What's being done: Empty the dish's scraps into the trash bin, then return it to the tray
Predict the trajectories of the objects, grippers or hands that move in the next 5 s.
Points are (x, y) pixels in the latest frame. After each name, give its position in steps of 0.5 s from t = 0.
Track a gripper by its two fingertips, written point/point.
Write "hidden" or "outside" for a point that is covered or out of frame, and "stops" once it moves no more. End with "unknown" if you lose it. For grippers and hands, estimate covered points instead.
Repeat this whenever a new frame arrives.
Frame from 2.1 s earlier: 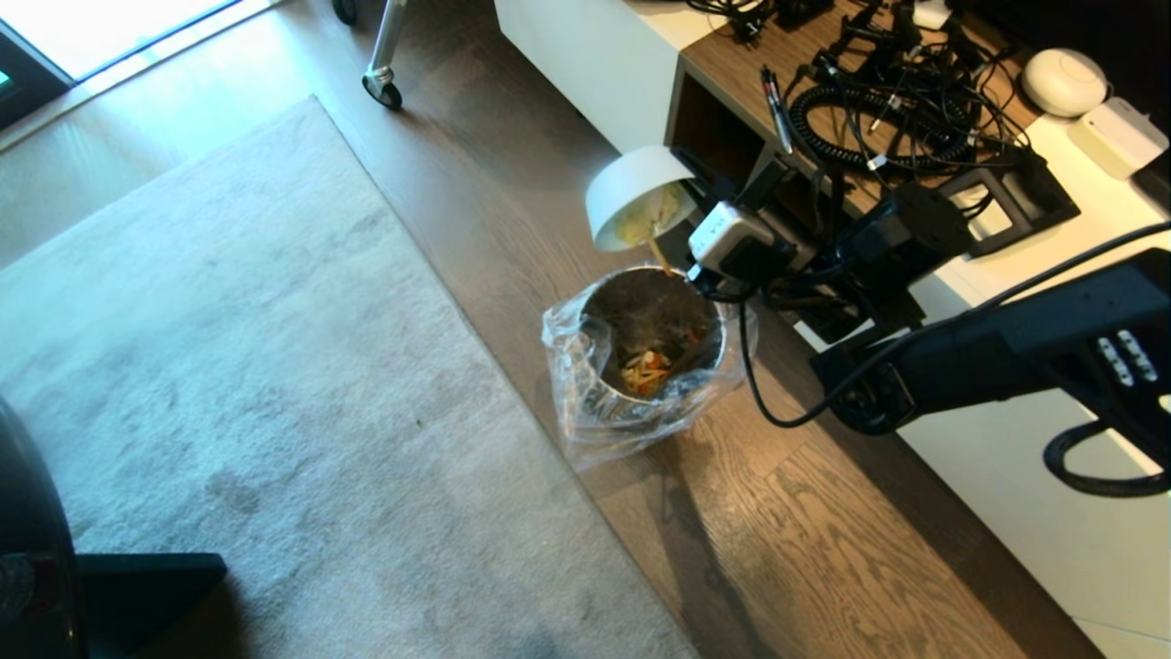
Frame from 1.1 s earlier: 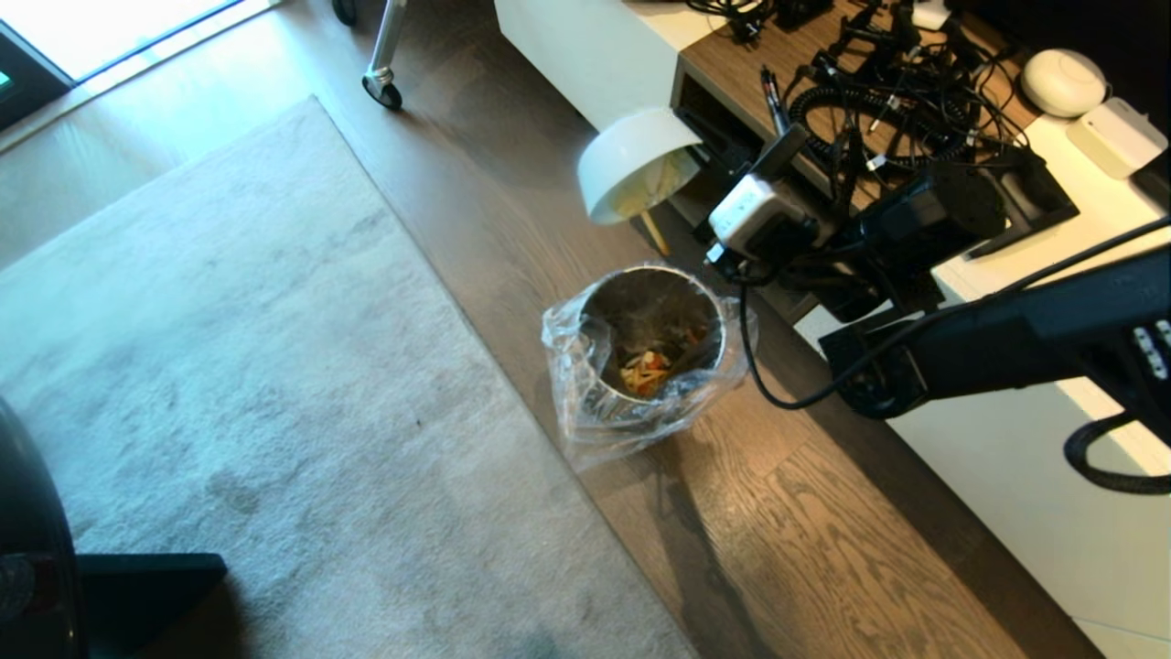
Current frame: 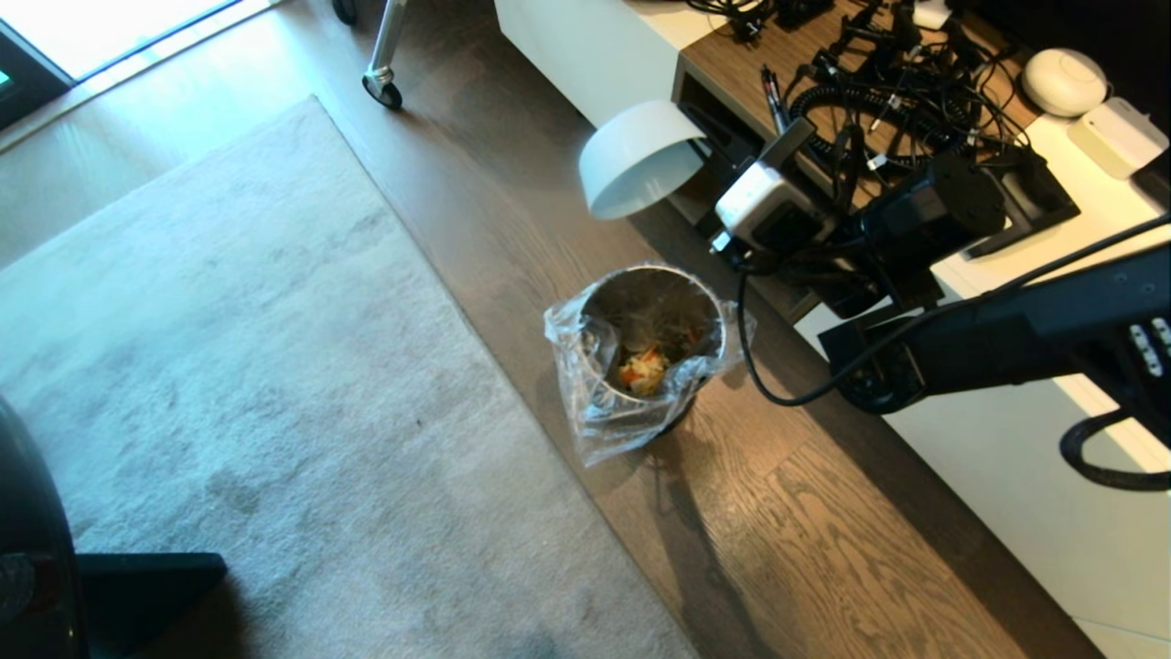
white bowl: (642, 159) (648, 172) (673, 167) (724, 208) (785, 252) (911, 317) (1046, 396) (1094, 475) (1130, 551) (1144, 633) (1131, 657)
robot's right gripper: (677, 111)/(680, 108) (681, 124)/(683, 121) (709, 123)/(712, 121) (733, 164)/(735, 161) (824, 216)/(827, 214) (967, 282)/(970, 281) (1121, 373)/(1126, 372) outside outside outside outside

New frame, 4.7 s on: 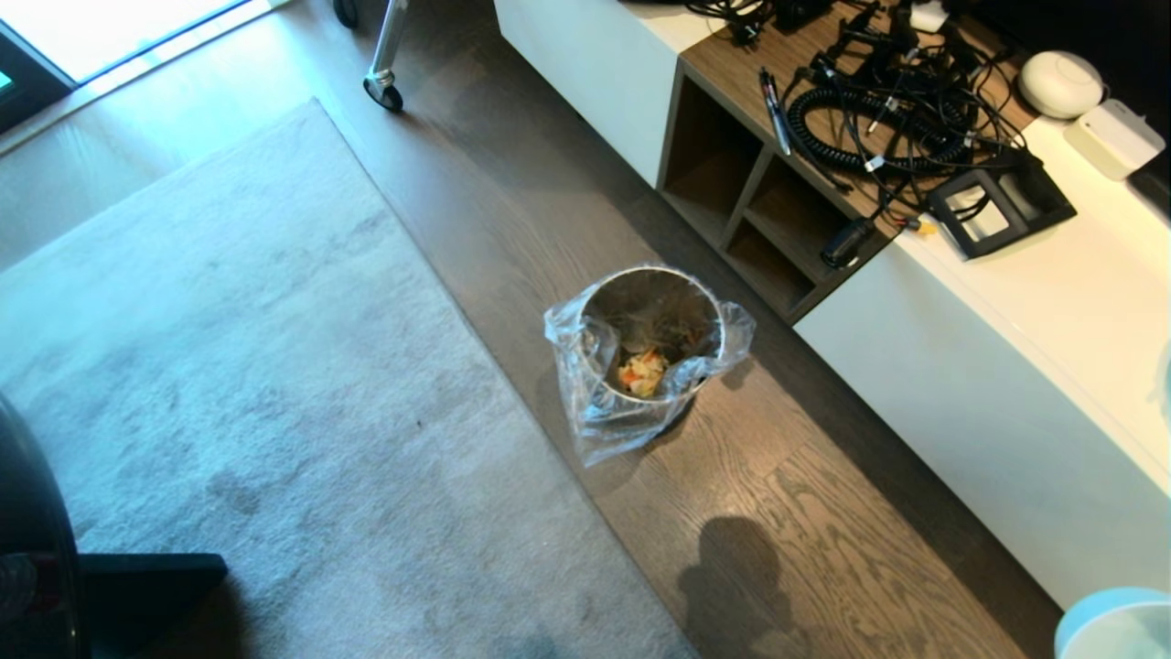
white bowl: (1144, 657) (1125, 657) (1109, 657) (1115, 657) stops

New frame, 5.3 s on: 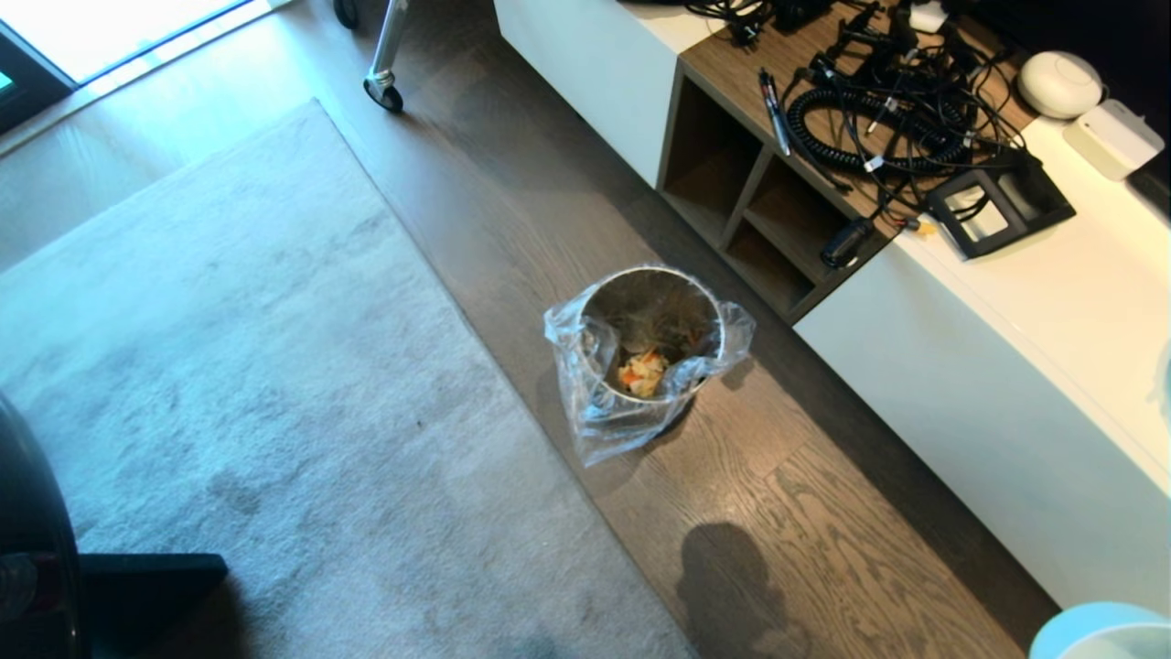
white bowl: (1116, 657) (1113, 657) (1133, 657) stops
yellowish food scraps: (644, 370) (644, 370) (644, 370) (644, 370) (644, 370) (644, 370) (644, 373) (643, 386) (640, 410) (638, 435) (637, 461)

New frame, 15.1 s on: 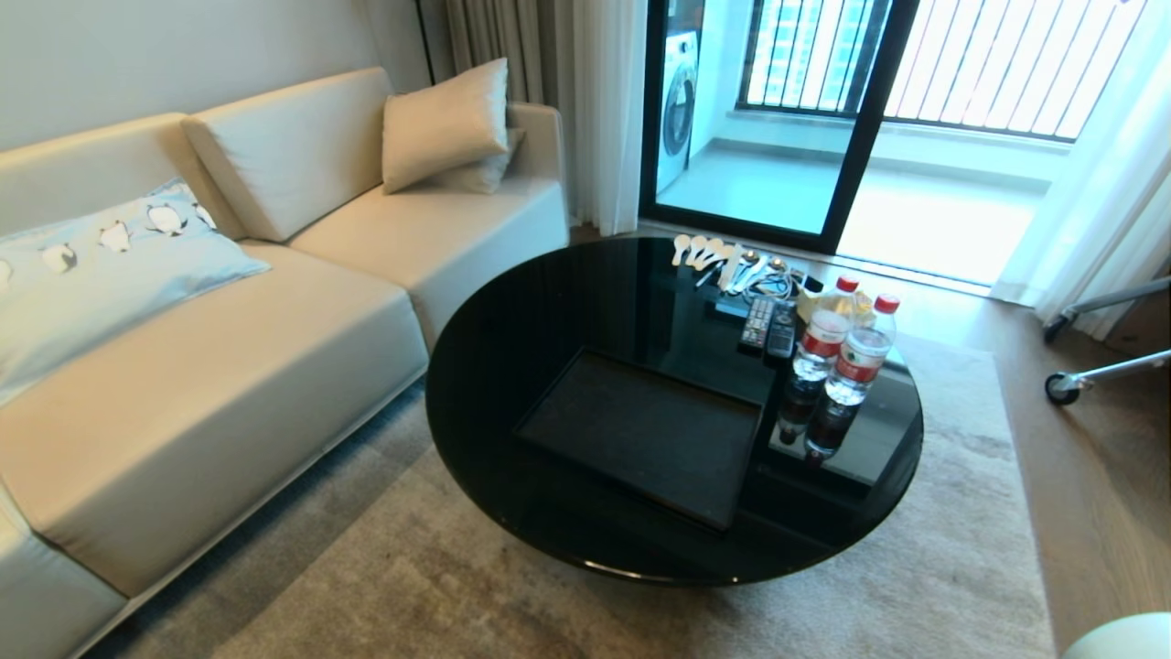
white bowl: (1142, 657) (1142, 657) (1142, 657) (1142, 657) (1142, 657) (1142, 657) (1139, 657) (1128, 632) (967, 503) (800, 442) (669, 486)
robot's right gripper: outside outside outside outside outside outside outside outside (1047, 451)/(1050, 449) (767, 395)/(769, 394) (695, 487)/(698, 486)

